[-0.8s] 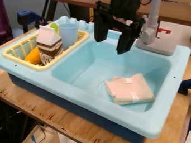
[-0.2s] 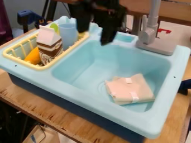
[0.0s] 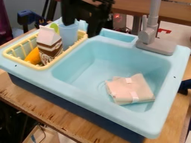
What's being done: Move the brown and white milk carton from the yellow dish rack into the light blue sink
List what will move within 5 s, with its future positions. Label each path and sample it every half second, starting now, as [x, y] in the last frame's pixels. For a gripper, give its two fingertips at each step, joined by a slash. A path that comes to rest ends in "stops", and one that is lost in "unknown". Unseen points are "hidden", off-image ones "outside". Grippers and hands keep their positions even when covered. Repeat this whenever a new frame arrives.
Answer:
brown and white milk carton: [50, 46] [50, 46] [50, 46] [50, 46] [50, 46] [50, 46] [52, 43] [58, 22] [82, 22] [103, 46] [108, 56]
black robot gripper: [69, 24]/[92, 36] [43, 21]/[65, 31] [34, 20]/[56, 29] [31, 24]/[53, 31] [33, 30]/[54, 36] [36, 37]/[56, 43] [41, 38]/[58, 43] [44, 9]/[65, 13] [67, 11]/[90, 14] [90, 38]/[110, 40] [97, 48]/[117, 51]

